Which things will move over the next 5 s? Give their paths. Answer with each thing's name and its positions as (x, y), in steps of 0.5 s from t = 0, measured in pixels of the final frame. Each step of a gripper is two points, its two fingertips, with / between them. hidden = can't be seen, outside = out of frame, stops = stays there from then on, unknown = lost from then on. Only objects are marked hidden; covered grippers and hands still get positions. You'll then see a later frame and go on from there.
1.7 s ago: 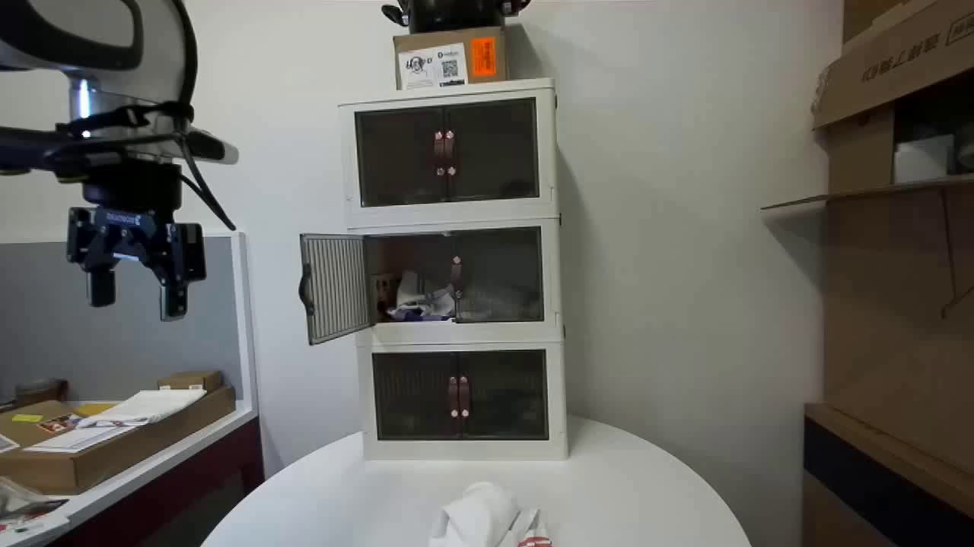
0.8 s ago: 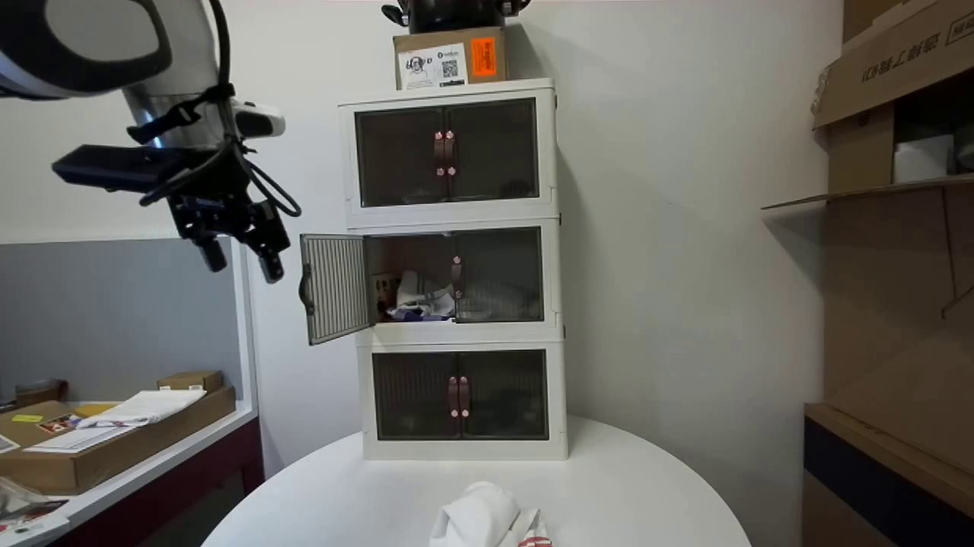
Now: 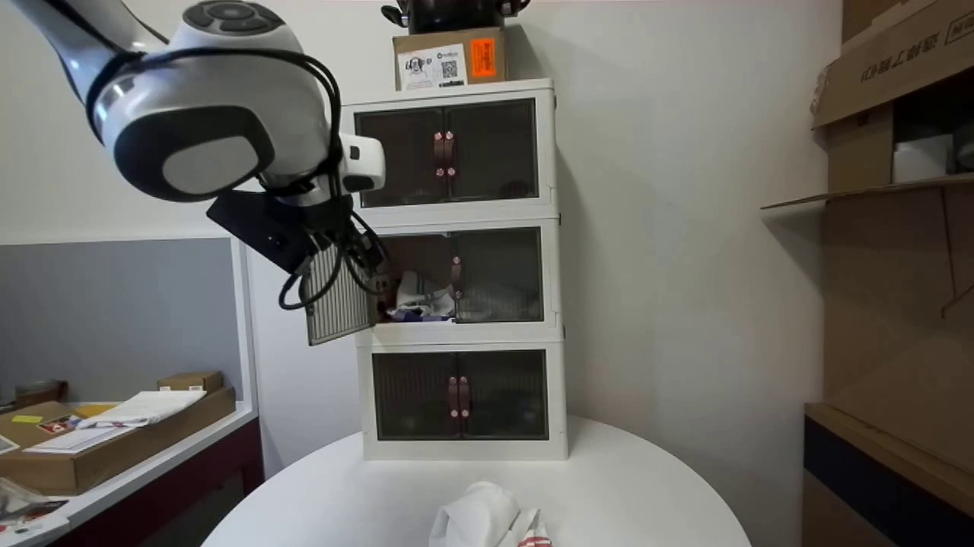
gripper: (370, 273)/(329, 247) (382, 288)/(341, 256) (382, 290)/(341, 258) (393, 301)/(350, 272) (389, 292)/(349, 268) (405, 293)/(369, 275) (418, 309)/(384, 292) (425, 308)/(392, 291) (431, 307)/(399, 291) stops

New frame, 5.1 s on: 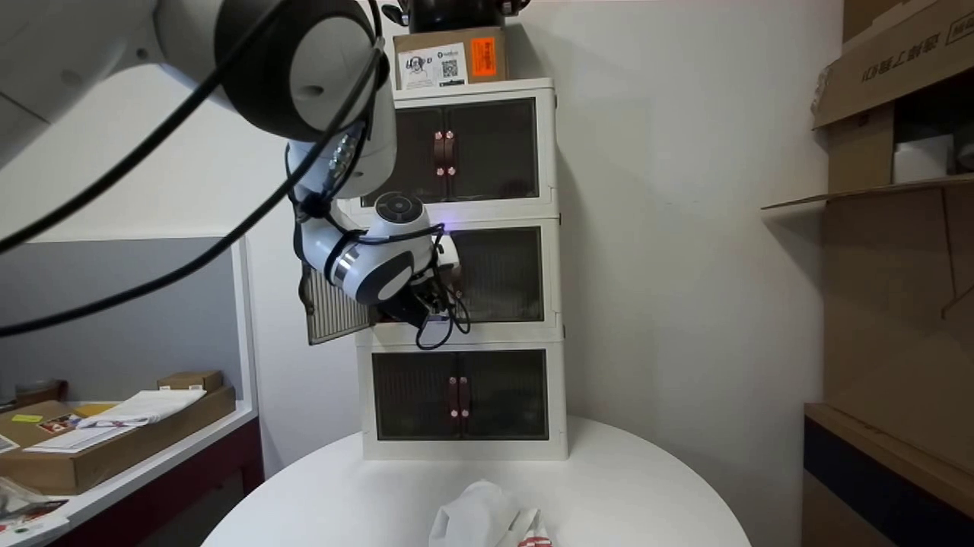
gripper: (434, 311)/(401, 295) (435, 312)/(402, 296) (443, 315)/(409, 301) (435, 308)/(401, 295) (438, 304)/(403, 291) (461, 313)/(425, 302) (456, 316)/(420, 305) (439, 309)/(402, 301) (431, 298)/(393, 294) (438, 293)/(400, 292) (427, 297)/(392, 298)

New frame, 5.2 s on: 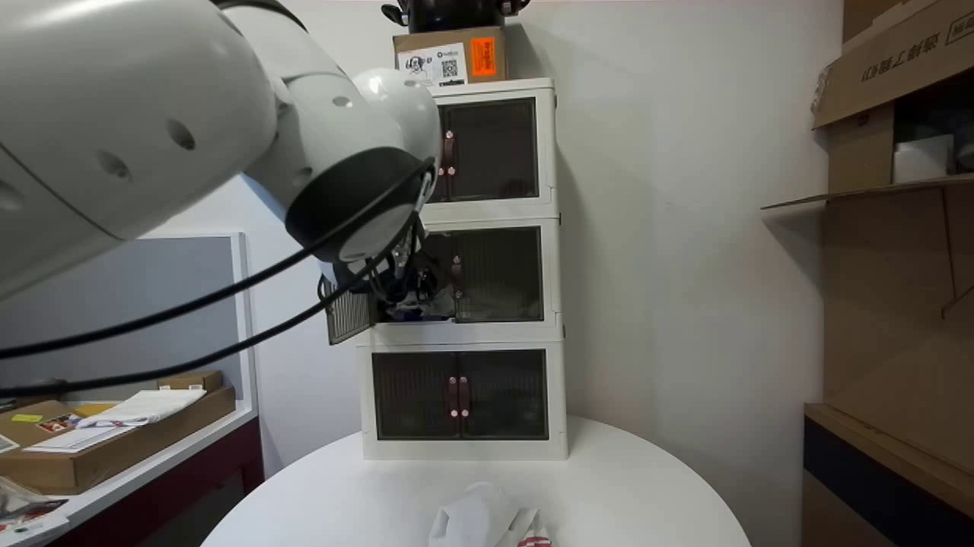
gripper: (429, 301)/(394, 302) (429, 305)/(395, 305) (429, 305)/(395, 305) (429, 305)/(395, 305) (436, 308)/(404, 307) (442, 305)/(410, 305) (440, 312)/(421, 310) (427, 311)/(427, 311) (428, 284)/(428, 284) (439, 266)/(436, 265) (442, 272)/(426, 270)

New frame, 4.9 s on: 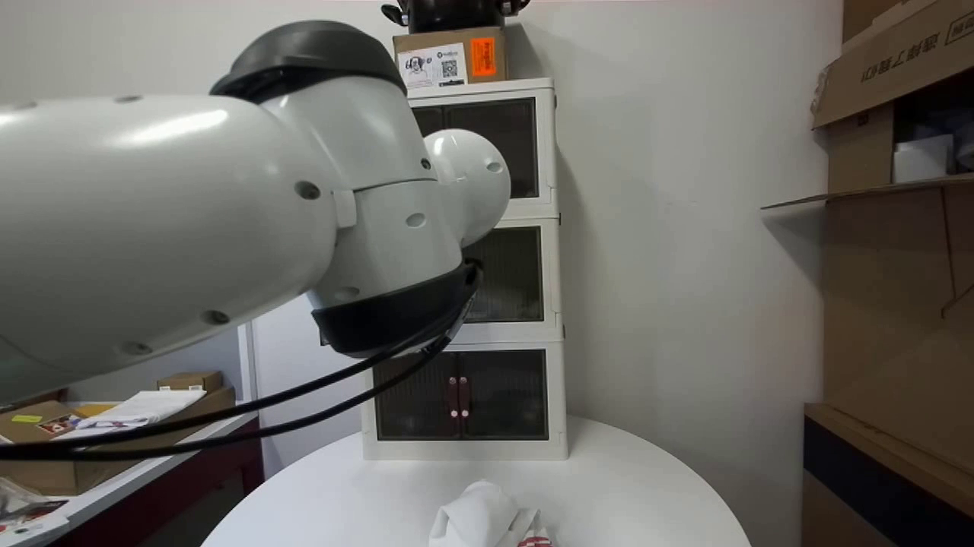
gripper: (442, 269)/(431, 267) (440, 289)/(412, 284) (448, 300)/(418, 296) (448, 301)/(433, 299) (439, 296)/(413, 289) (425, 301)/(406, 293) (415, 301)/(412, 300) (414, 289)/(414, 289) (441, 272)/(440, 271) (444, 269)/(443, 269) (390, 286)/(389, 286)

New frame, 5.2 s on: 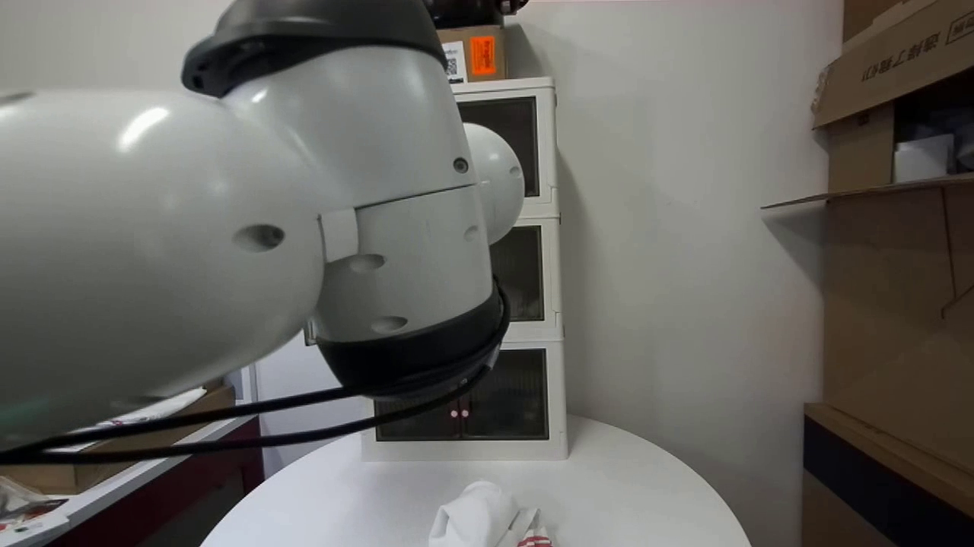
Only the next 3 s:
white towel with blue stripes: hidden hidden (367, 264) (424, 263) (472, 348) (490, 422) (497, 495)
gripper: (374, 304)/(374, 303) (395, 268)/(395, 268) (383, 171)/(383, 171) (425, 162)/(425, 162) (468, 234)/(468, 234) (483, 296)/(482, 296) (471, 357)/(462, 344)

